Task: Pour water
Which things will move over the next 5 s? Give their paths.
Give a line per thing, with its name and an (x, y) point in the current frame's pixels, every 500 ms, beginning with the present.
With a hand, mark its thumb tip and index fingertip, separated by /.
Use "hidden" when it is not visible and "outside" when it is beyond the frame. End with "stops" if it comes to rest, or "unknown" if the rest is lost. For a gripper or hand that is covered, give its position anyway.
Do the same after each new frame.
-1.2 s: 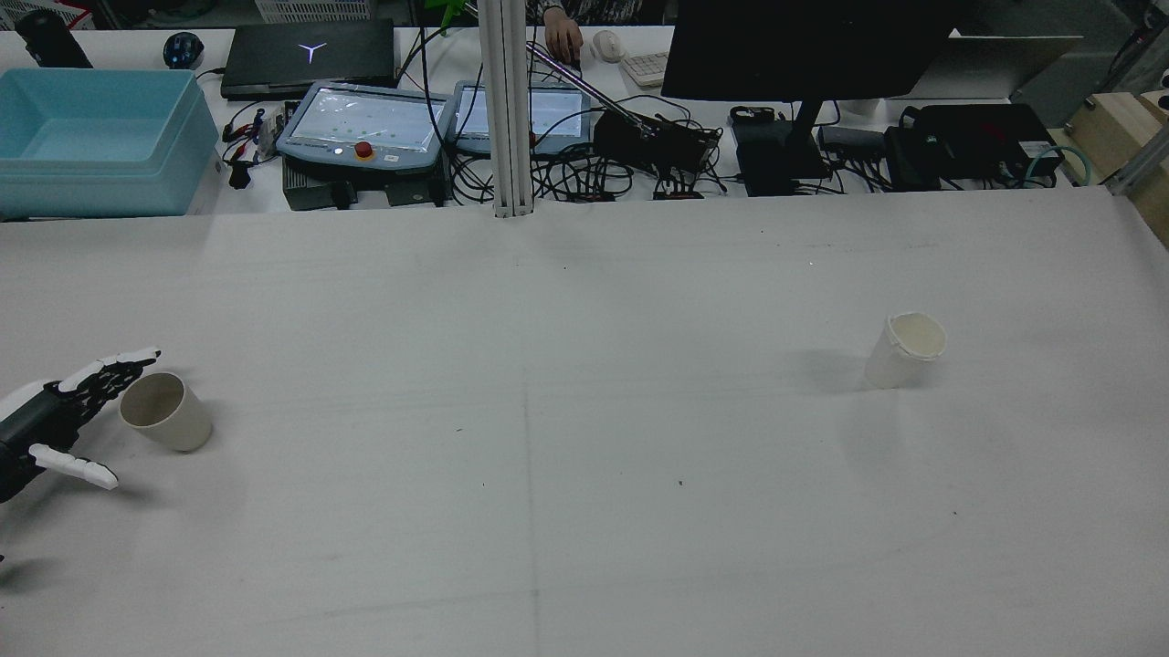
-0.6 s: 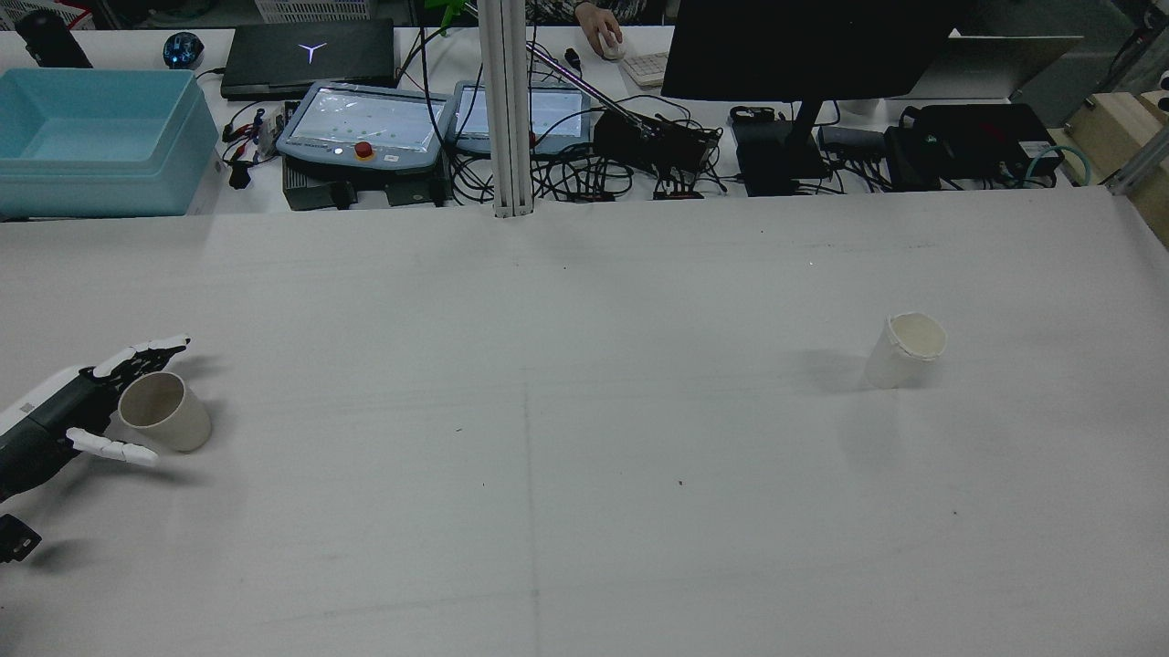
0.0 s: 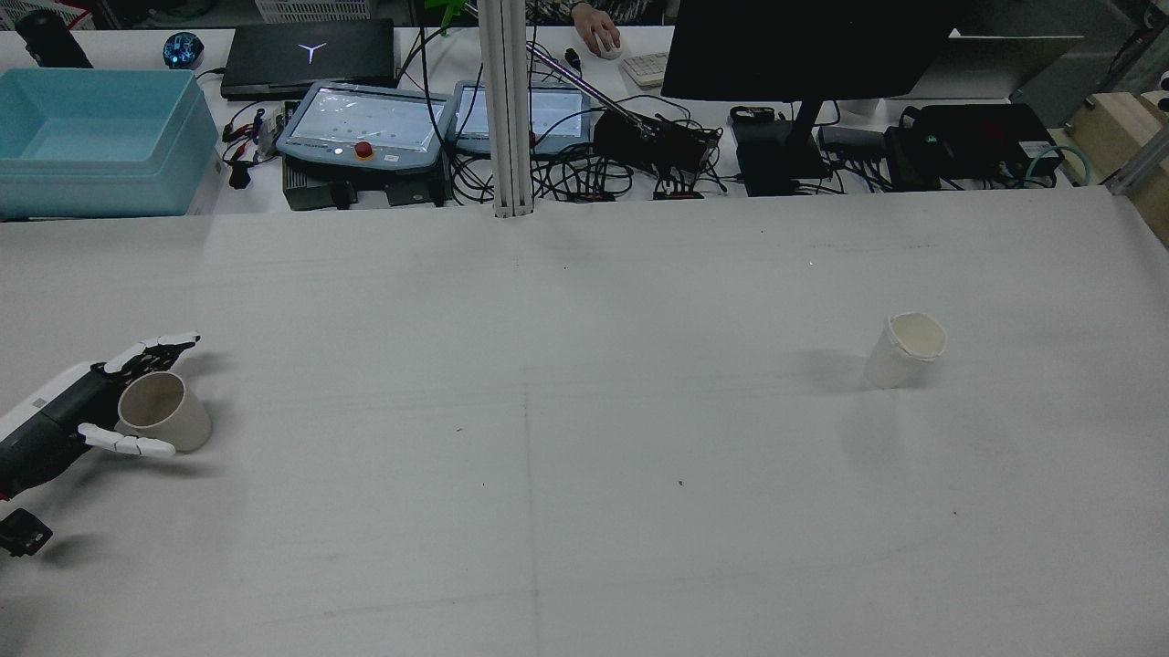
white paper cup: (166, 412) (166, 412) (166, 412) (166, 412) (166, 412) (164, 410) (171, 400) (179, 387) (177, 369) (155, 350) (144, 344)
left robot hand: (173, 449)/(197, 336) (183, 446)/(202, 347) (189, 443)/(201, 357) (192, 442)/(191, 366) (193, 437)/(186, 370) (192, 430)/(184, 370) (196, 417)/(189, 361) (203, 400)/(196, 349) (205, 382)/(195, 329) (183, 361)/(172, 307) (169, 355)/(158, 302)
right robot hand: outside outside outside outside outside outside outside outside (1132, 314)/(1102, 281) (985, 363)/(953, 307) (945, 374)/(914, 310)

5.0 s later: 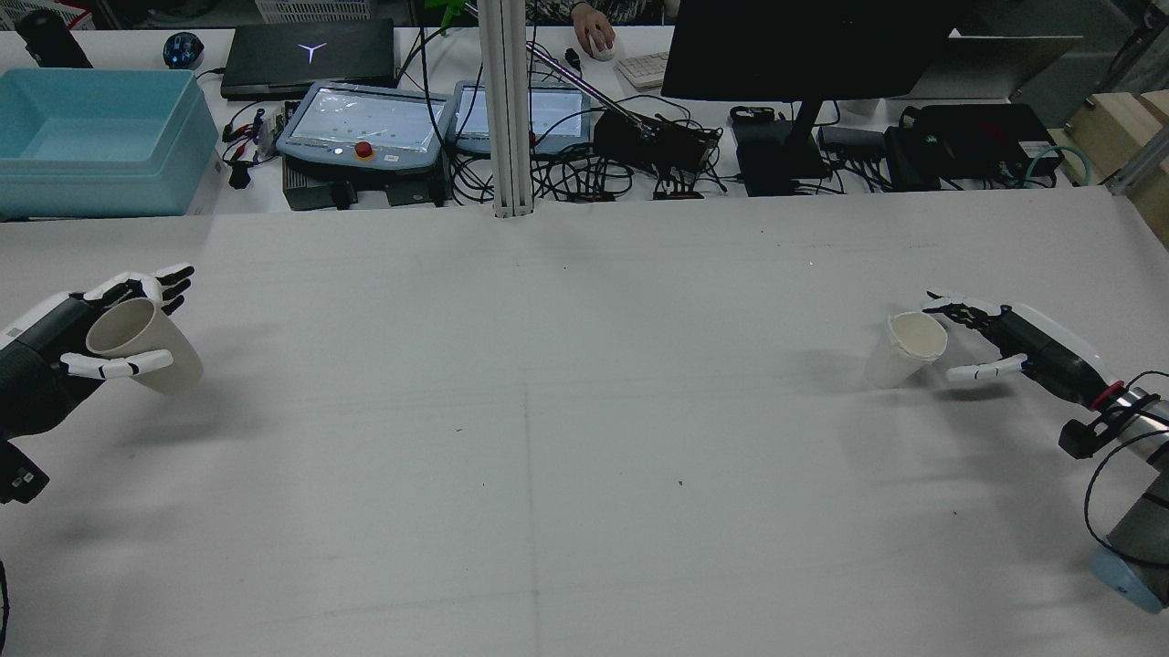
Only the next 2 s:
white paper cup: (144, 345) (138, 341) (131, 341) (117, 352) (198, 333)
white paper cup: (904, 350) (903, 350) (899, 350) (888, 356) (933, 292)
left robot hand: (170, 356)/(159, 303) (163, 352)/(152, 299) (155, 352)/(146, 299) (142, 364)/(133, 308) (226, 346)/(218, 290)
right robot hand: (948, 374)/(919, 308) (913, 378)/(880, 323) (882, 382)/(863, 333) (872, 386)/(855, 349) (909, 334)/(893, 296)
human hand: (612, 37)/(606, 49) (612, 37)/(606, 49) (612, 37)/(606, 49) (612, 37)/(606, 49) (662, 37)/(660, 51)

